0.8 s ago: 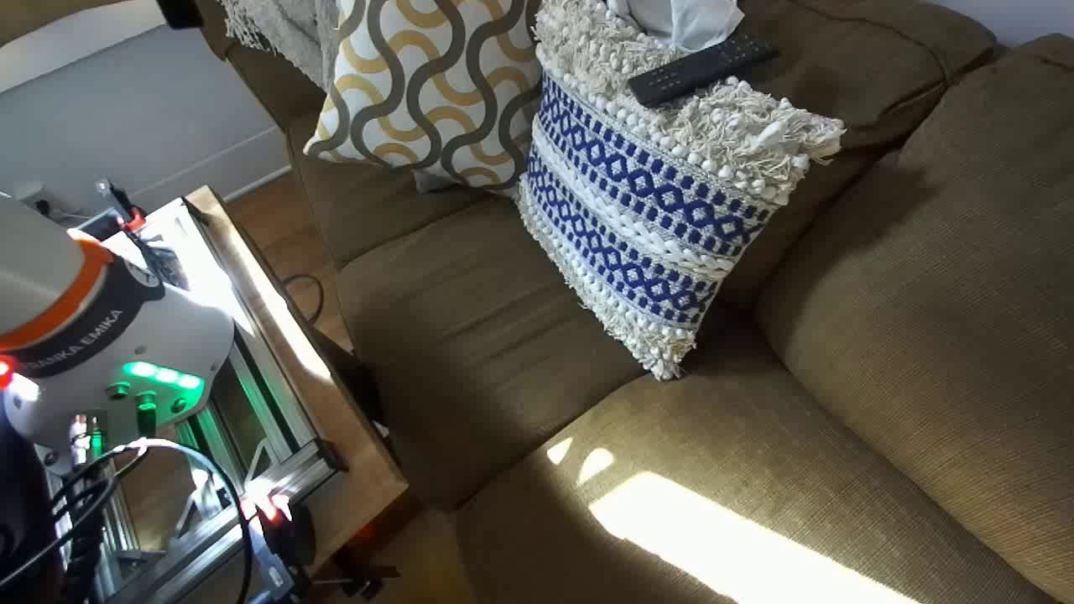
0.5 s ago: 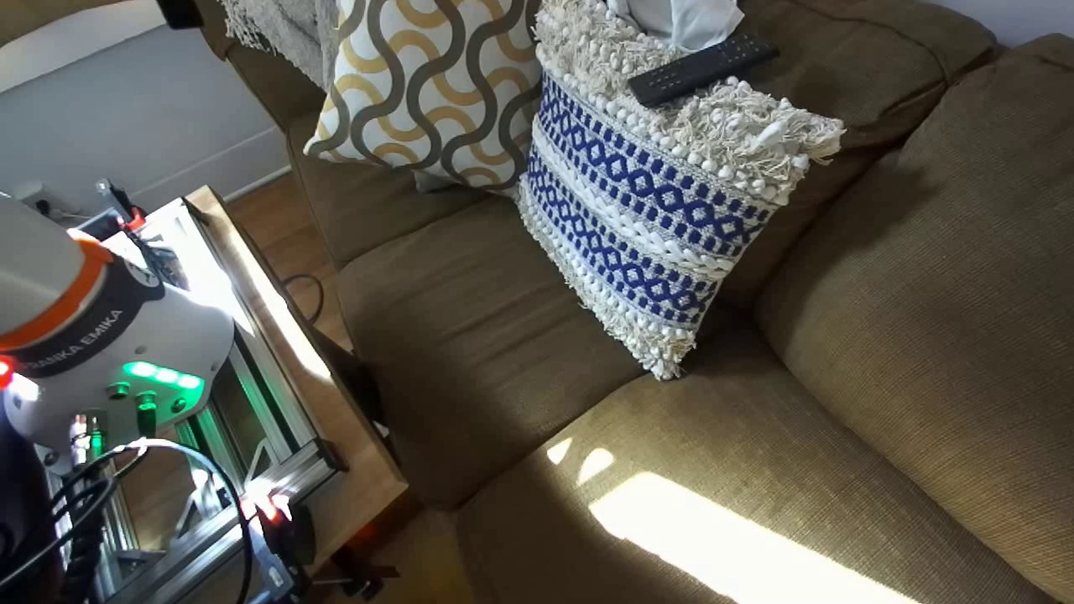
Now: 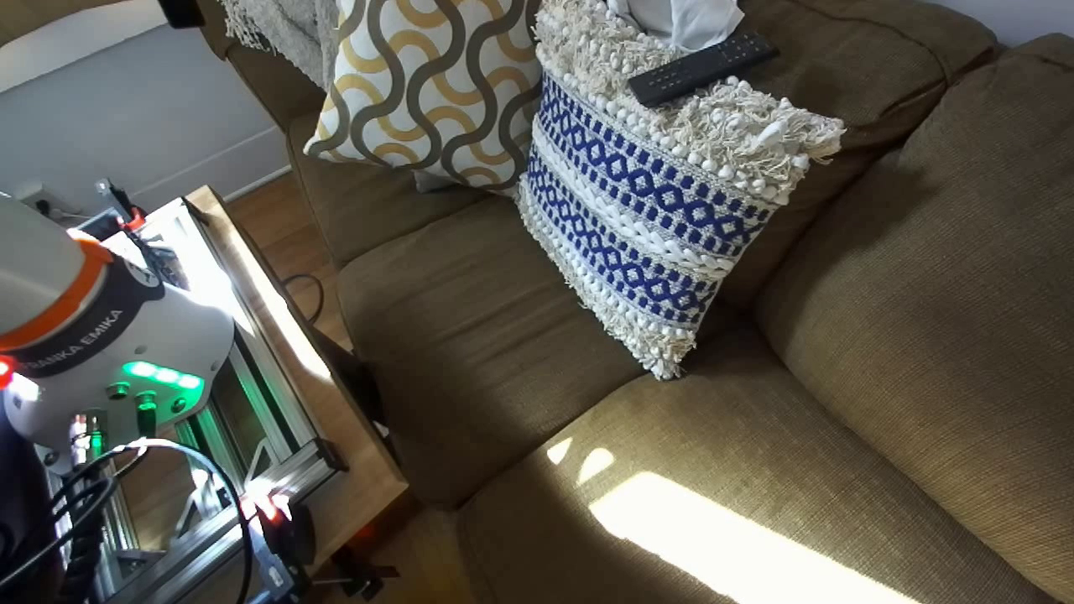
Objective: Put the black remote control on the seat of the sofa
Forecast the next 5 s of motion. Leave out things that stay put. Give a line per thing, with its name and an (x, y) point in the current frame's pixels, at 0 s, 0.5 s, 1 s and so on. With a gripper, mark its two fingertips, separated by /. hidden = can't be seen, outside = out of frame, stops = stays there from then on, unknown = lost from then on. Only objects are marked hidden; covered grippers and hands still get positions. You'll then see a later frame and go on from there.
gripper: (192, 25)/outside (370, 0)/outside outside outside outside (690, 85)/(658, 33) (708, 92)/(674, 45) (697, 77)/(662, 32) (699, 75)/(663, 29) (713, 85)/(678, 38) (709, 94)/(682, 54)

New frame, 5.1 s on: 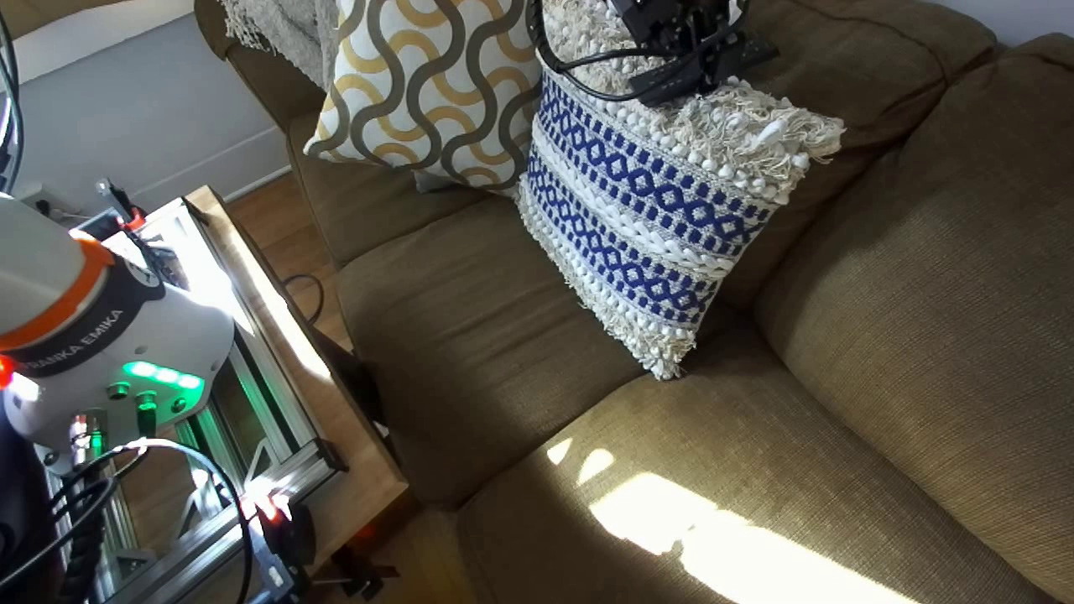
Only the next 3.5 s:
black remote control: (703, 70) (700, 56) (678, 35) (598, 178) (522, 294) (531, 298) (551, 318) (566, 357)
gripper: (709, 90)/(686, 57) (708, 68)/(689, 43) (686, 38)/(666, 11) (592, 203)/(594, 168) (503, 321)/(522, 291) (517, 314)/(537, 286) (549, 334)/(574, 315) (551, 358)/(572, 343)

